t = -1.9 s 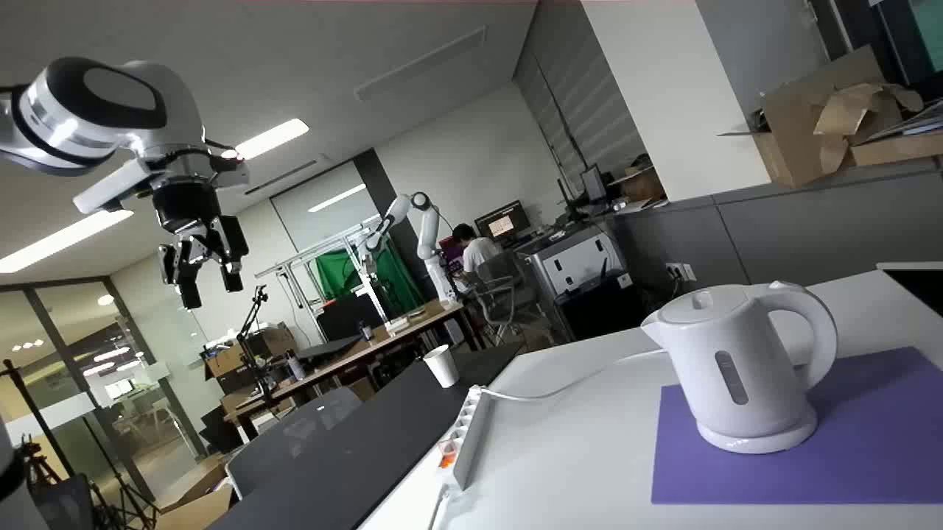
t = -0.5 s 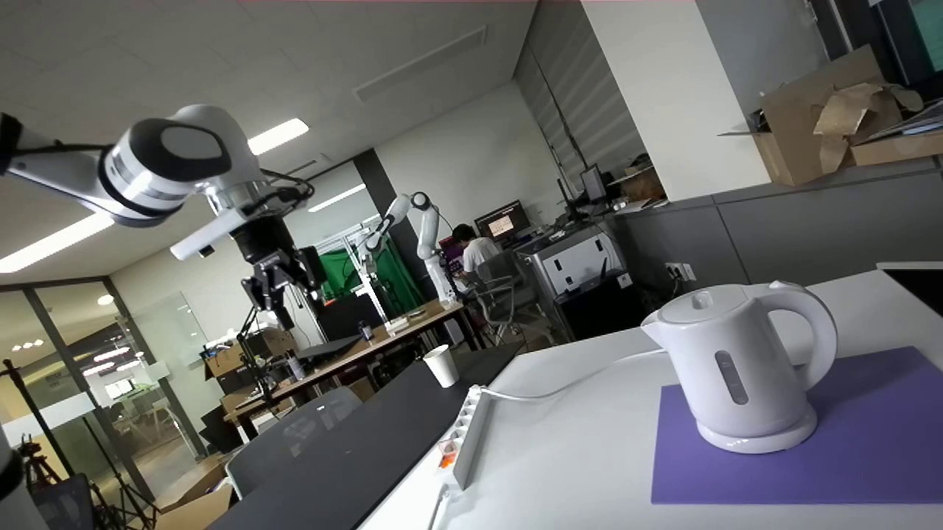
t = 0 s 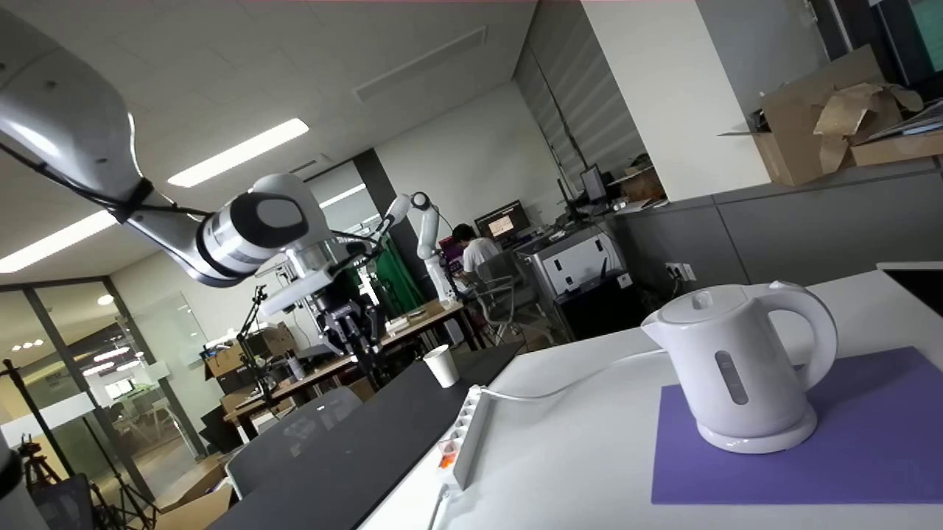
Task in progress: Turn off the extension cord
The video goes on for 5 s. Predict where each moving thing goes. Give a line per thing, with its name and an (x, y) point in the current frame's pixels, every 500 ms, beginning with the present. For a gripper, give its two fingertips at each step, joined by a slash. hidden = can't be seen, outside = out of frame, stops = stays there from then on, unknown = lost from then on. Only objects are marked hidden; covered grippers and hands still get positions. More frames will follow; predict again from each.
gripper: (382, 363)/(369, 368) (389, 379)/(389, 380) (389, 378)/(388, 378) (389, 381)/(389, 381) (403, 410)/(403, 410) (427, 439)/(427, 439) (444, 454)/(444, 454) (445, 455)/(445, 455) (434, 458)/(434, 458) (423, 463)/(422, 463) (428, 457)/(428, 458)

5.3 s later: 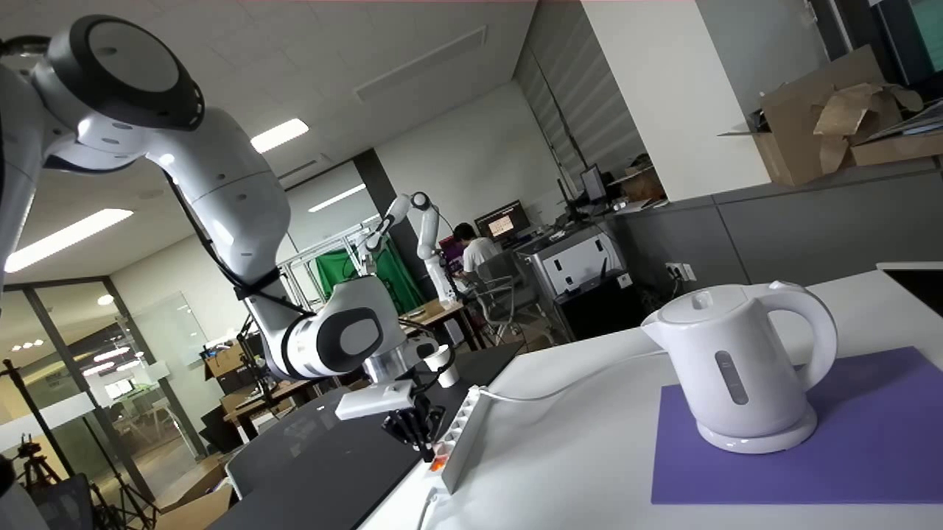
gripper: (431, 457)/(431, 457) (435, 461)/(434, 461) (435, 463)/(435, 463) (436, 464)/(436, 464) (438, 465)/(437, 465) (437, 464)/(437, 465) (430, 466)/(430, 466) (427, 459)/(427, 459) (415, 417)/(415, 417) (402, 392)/(390, 401) (406, 384)/(373, 404)

